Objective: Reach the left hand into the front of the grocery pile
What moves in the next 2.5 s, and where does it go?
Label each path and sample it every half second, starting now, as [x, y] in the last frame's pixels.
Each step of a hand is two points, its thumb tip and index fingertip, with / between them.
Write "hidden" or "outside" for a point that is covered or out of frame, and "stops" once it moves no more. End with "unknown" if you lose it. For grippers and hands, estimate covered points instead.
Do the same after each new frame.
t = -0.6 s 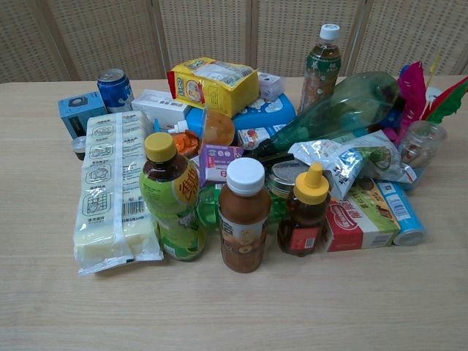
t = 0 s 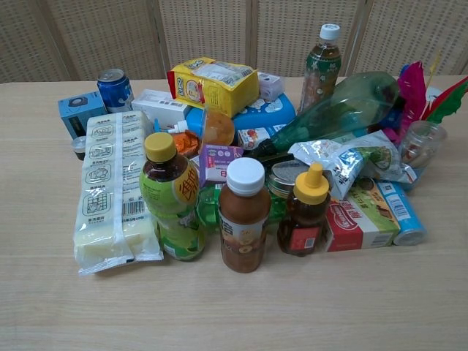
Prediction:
green-labelled tea bottle with yellow cap: [173, 200] [173, 200] [173, 200] [172, 199] [165, 185] [147, 155]
five-fingered robot hand: outside [0, 186]/[39, 107] [98, 212]/[134, 128] [173, 210]/[190, 134] [182, 170]/[182, 120] [159, 119]/[164, 117]

